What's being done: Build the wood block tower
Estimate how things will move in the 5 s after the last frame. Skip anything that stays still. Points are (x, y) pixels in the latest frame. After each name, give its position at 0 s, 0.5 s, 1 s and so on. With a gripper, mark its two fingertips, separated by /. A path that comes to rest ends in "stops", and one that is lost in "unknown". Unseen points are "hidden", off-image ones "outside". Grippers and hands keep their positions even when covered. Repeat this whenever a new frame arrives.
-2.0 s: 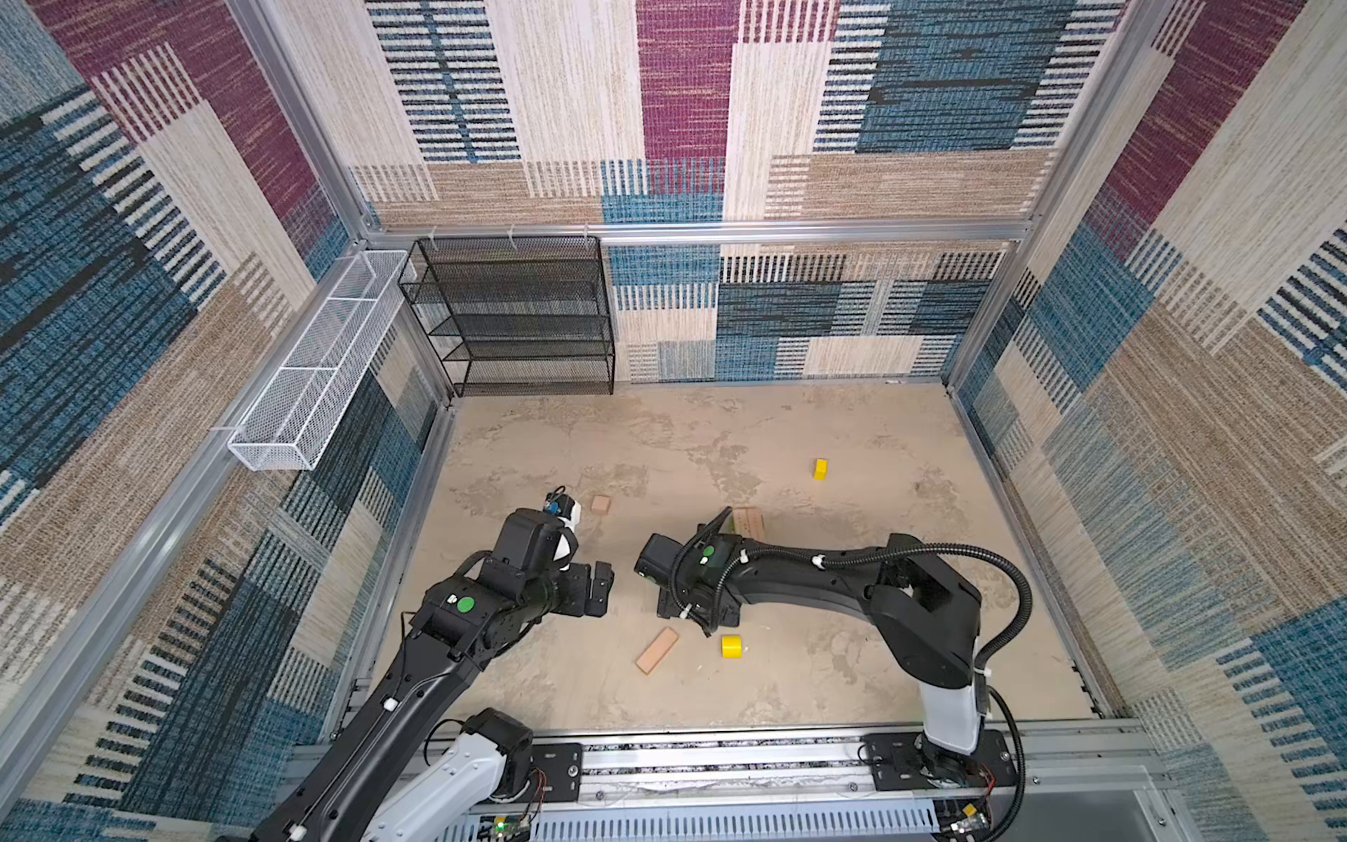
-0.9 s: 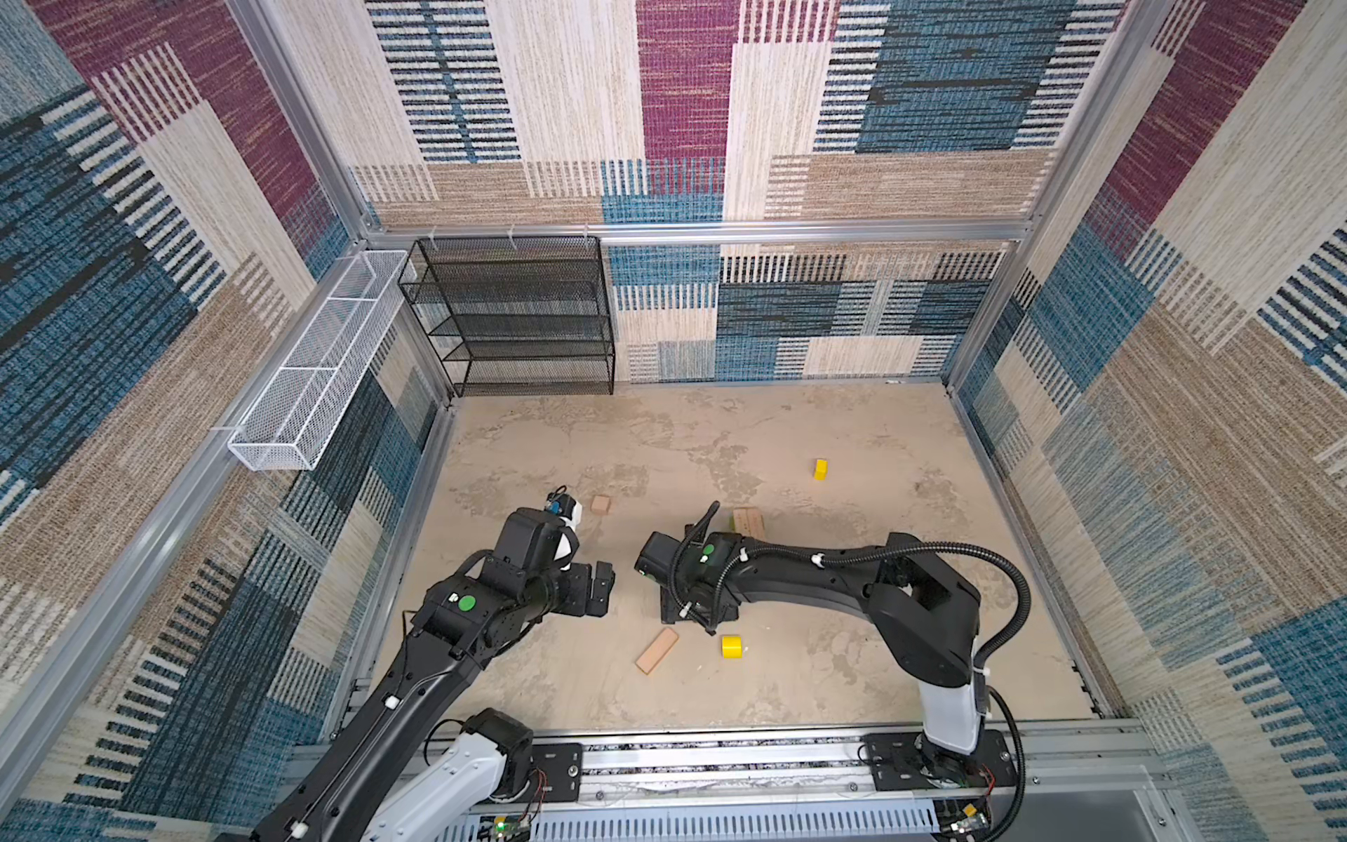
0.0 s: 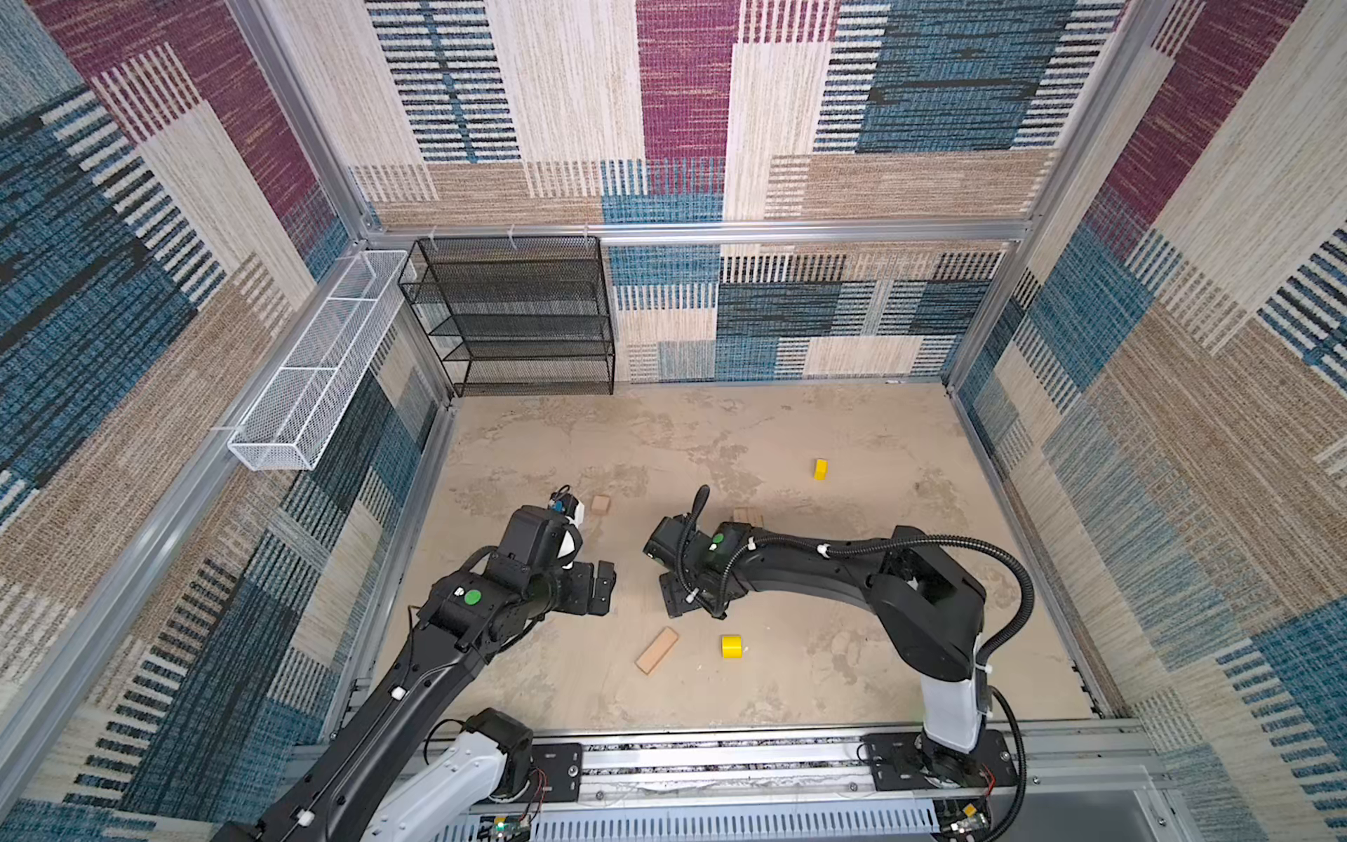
robot's left gripper: (556, 570)/(613, 578) (555, 570)/(613, 578) (555, 570)/(613, 578) (555, 570)/(613, 578) (555, 570)/(613, 578) (551, 568)/(609, 576) (551, 569)/(610, 576) (552, 569)/(610, 577) (551, 569)/(609, 576) (551, 568)/(609, 576) (587, 568)/(640, 577)
robot's right gripper: (674, 599)/(717, 587) (672, 598)/(718, 587) (676, 600)/(717, 591) (678, 597)/(718, 589) (677, 591)/(718, 584) (678, 589)/(719, 582) (676, 588)/(718, 581) (672, 575)/(713, 569) (660, 550)/(703, 544) (666, 539)/(709, 534) (683, 516)/(726, 513)

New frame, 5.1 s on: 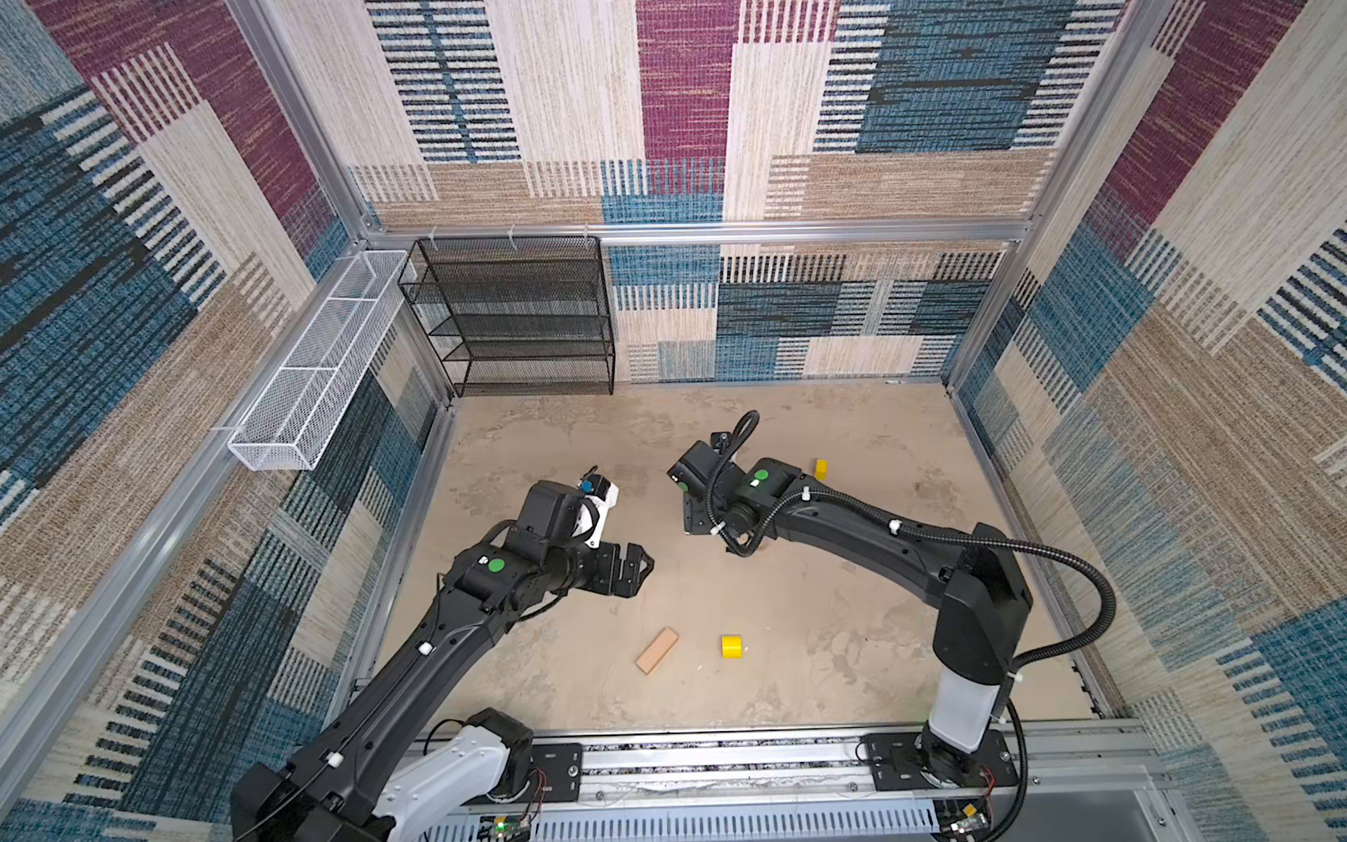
robot's left gripper: (599, 554)/(651, 564) (640, 509)/(685, 520) (661, 507)/(702, 515) (664, 514)/(704, 520) (663, 517)/(703, 522) (654, 517)/(695, 519) stops
robot's right gripper: (696, 511)/(740, 509) (731, 498)/(773, 496) (736, 493)/(778, 490) (740, 490)/(781, 485) (733, 499)/(773, 492) (730, 512)/(769, 505) stops

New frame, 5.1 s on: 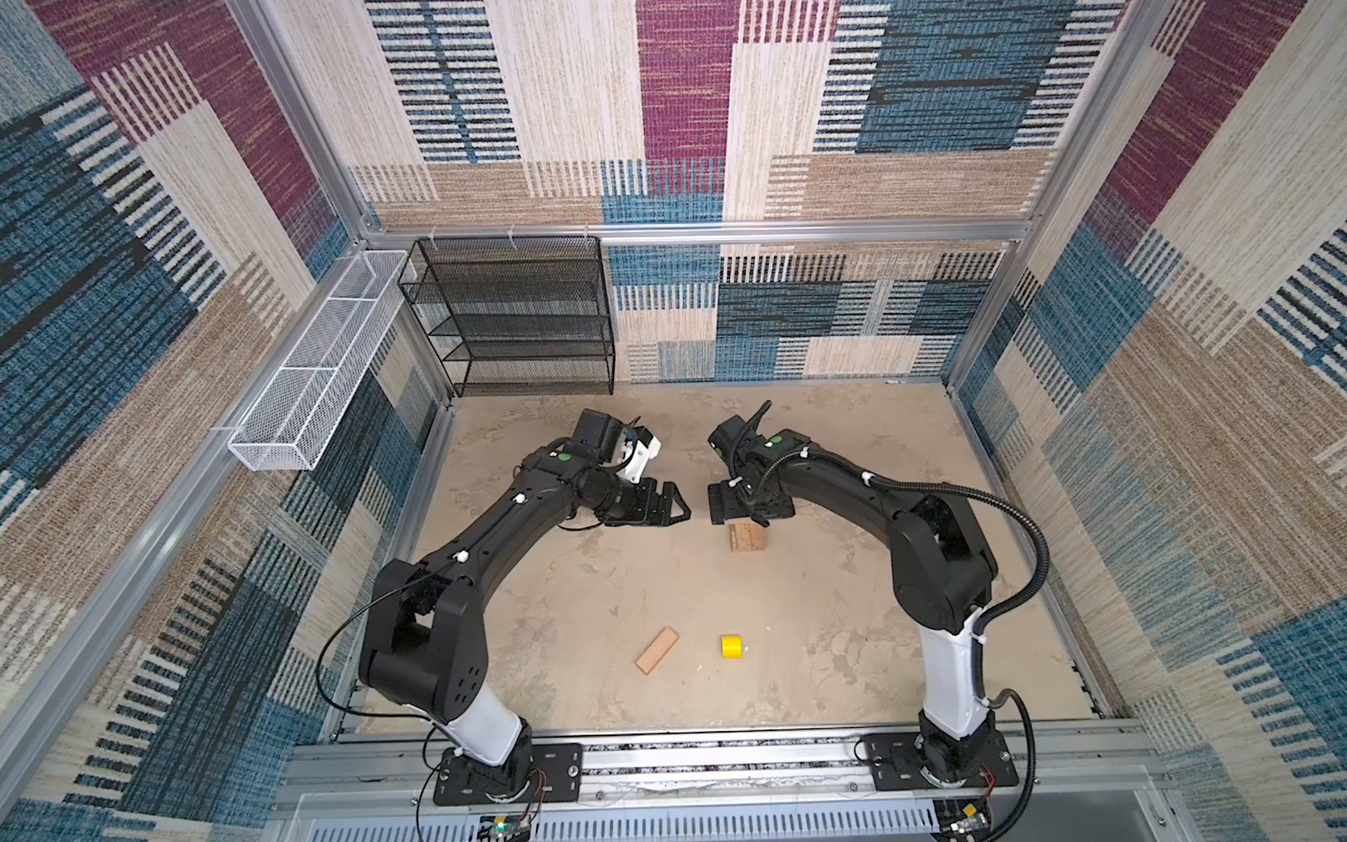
robot's right gripper: (719, 515)/(769, 511) (718, 516)/(768, 510) (722, 516)/(772, 510) (722, 516)/(773, 510) (723, 517)/(774, 510) (725, 519)/(776, 512) (726, 519)/(776, 512) (726, 520)/(777, 513) (727, 521)/(778, 513) (723, 504)/(774, 498) (696, 492)/(750, 482)

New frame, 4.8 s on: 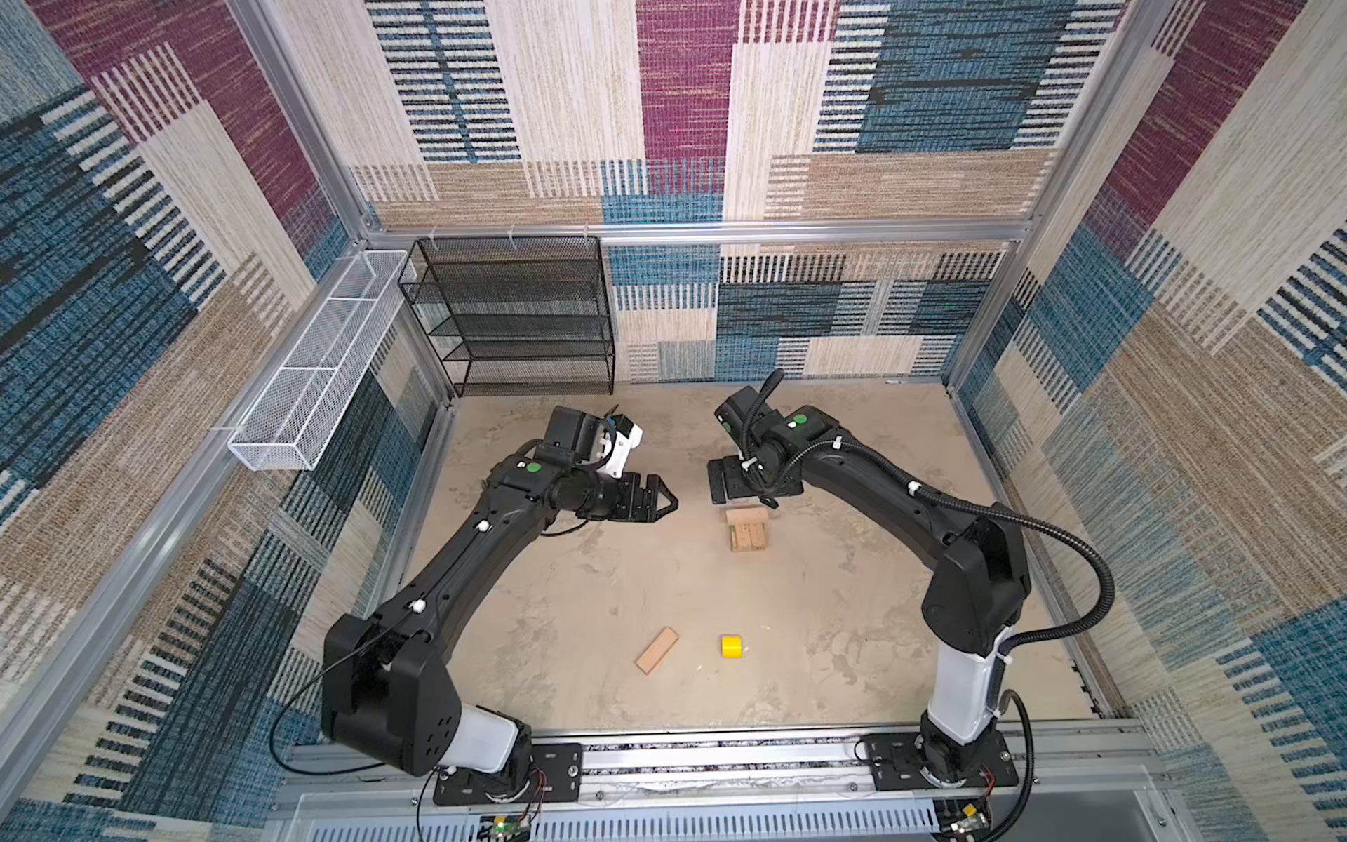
robot's left gripper: (636, 505)/(676, 505) (609, 528)/(654, 533) (587, 552)/(635, 560) (594, 572)/(639, 580) (597, 574)/(641, 585) (596, 574)/(641, 584) (593, 572)/(638, 582) (593, 579)/(639, 586) (591, 579)/(637, 585) (580, 578)/(628, 584) (563, 573)/(614, 576)
robot's right gripper: (717, 492)/(771, 486) (675, 509)/(730, 493) (662, 514)/(717, 497) (644, 546)/(700, 527) (652, 564)/(706, 542) (658, 585)/(707, 556) (661, 605)/(707, 569) (668, 619)/(709, 579) (668, 635)/(706, 590) (659, 643)/(696, 595) (656, 655)/(694, 609)

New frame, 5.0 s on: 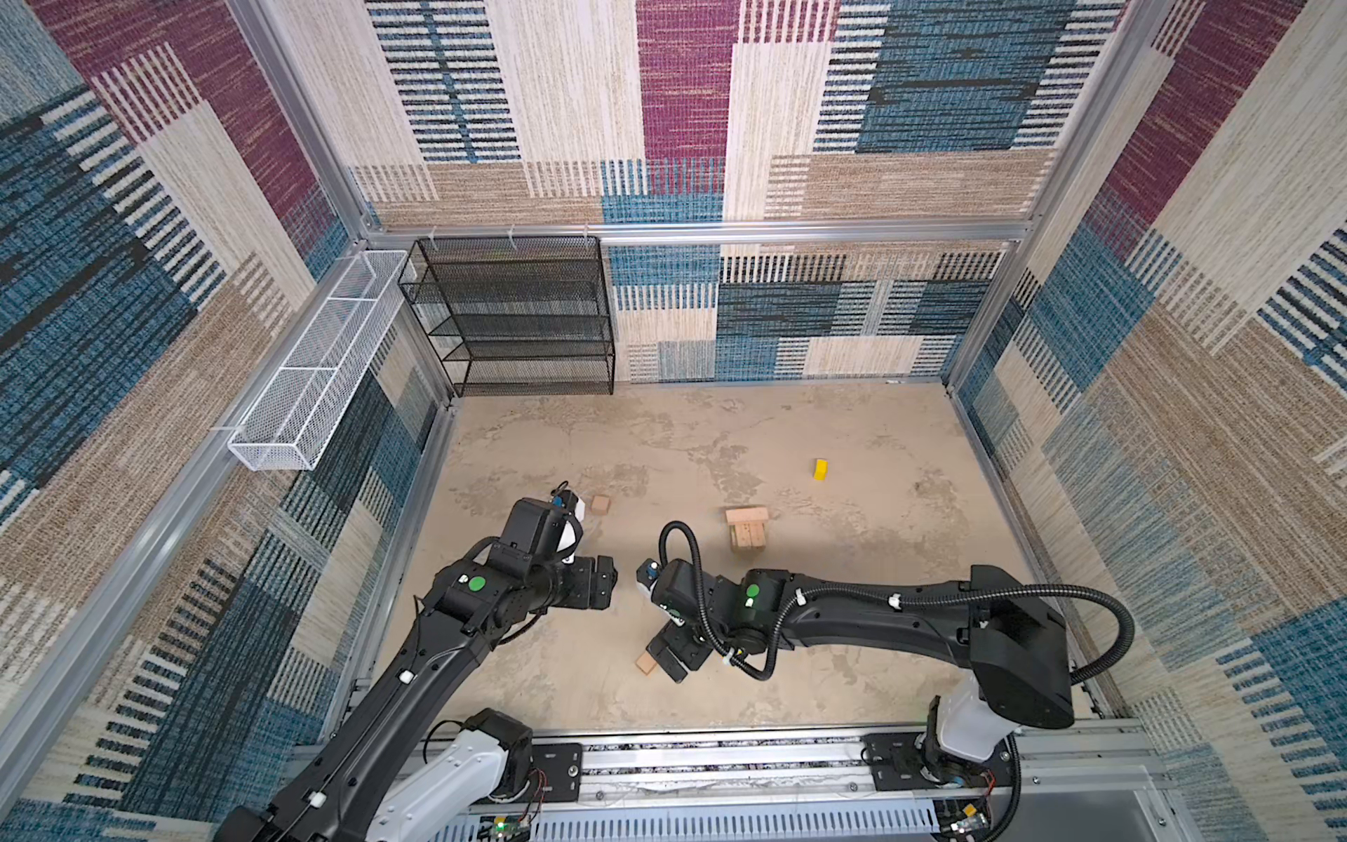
robot's left gripper: (563, 573)/(614, 576) (553, 571)/(607, 573) (546, 568)/(602, 570) (544, 568)/(601, 569) (544, 568)/(600, 569) (544, 568)/(600, 569) (545, 568)/(601, 569) (546, 568)/(601, 570) (546, 568)/(601, 570) (545, 568)/(601, 569) (528, 555)/(586, 555)
robot's right gripper: (656, 655)/(694, 609) (646, 663)/(686, 618) (645, 666)/(685, 622) (644, 670)/(684, 625) (644, 672)/(684, 627) (645, 674)/(682, 632) (645, 675)/(682, 632) (644, 673)/(678, 631) (647, 669)/(677, 634) (650, 669)/(679, 634) (648, 645)/(684, 615)

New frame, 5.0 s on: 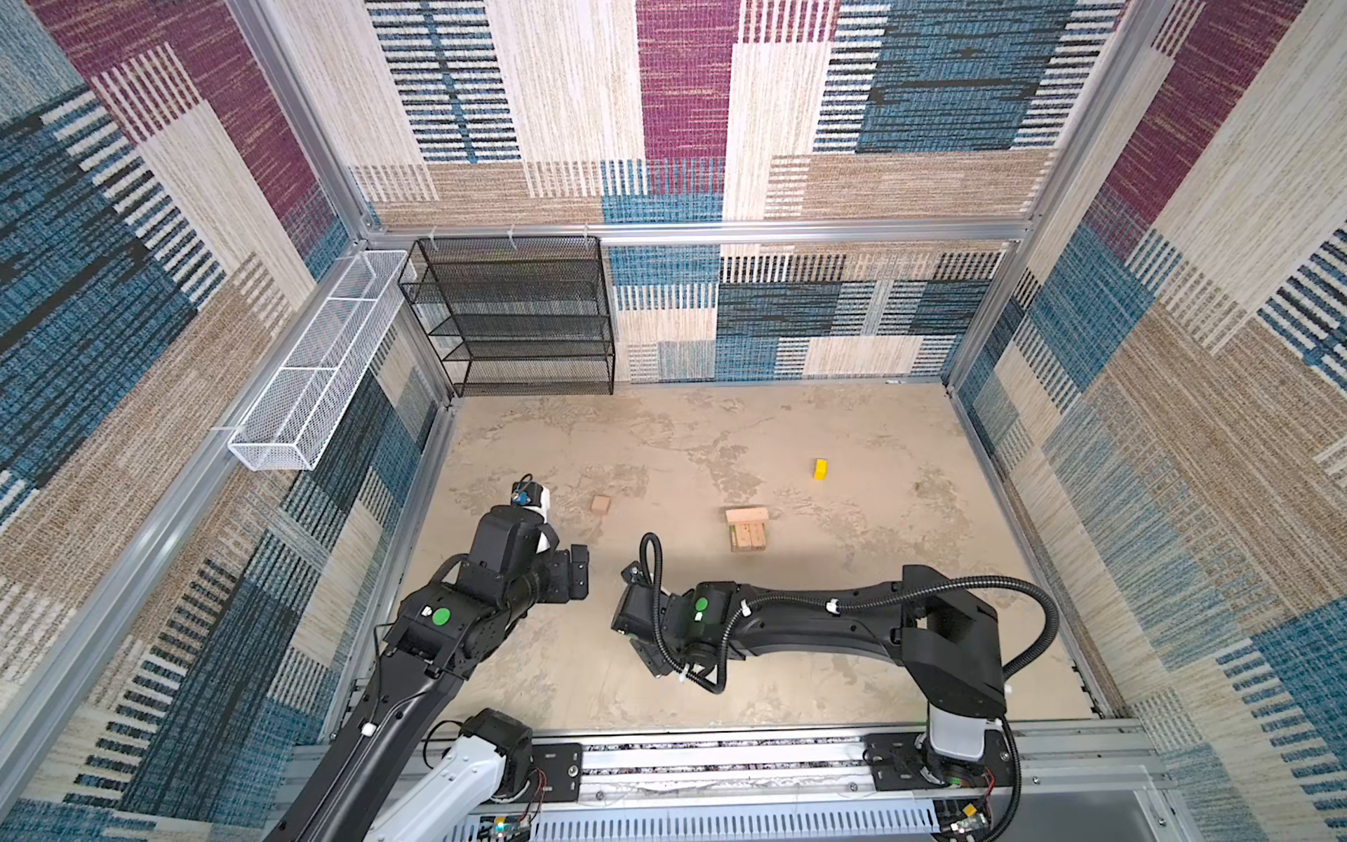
robot's left gripper: (528, 555)/(586, 555) (509, 507)/(570, 506) (576, 485)/(627, 490) (659, 499)/(702, 511) (665, 508)/(707, 521) (659, 511)/(701, 521) (653, 511)/(695, 520) (646, 509)/(688, 515) stops
robot's right gripper: (648, 645)/(684, 615) (662, 597)/(702, 574) (705, 546)/(749, 534) (743, 535)/(788, 529) (754, 538)/(799, 535) (752, 544)/(795, 543) (745, 548)/(788, 546) (739, 539)/(780, 536) stops

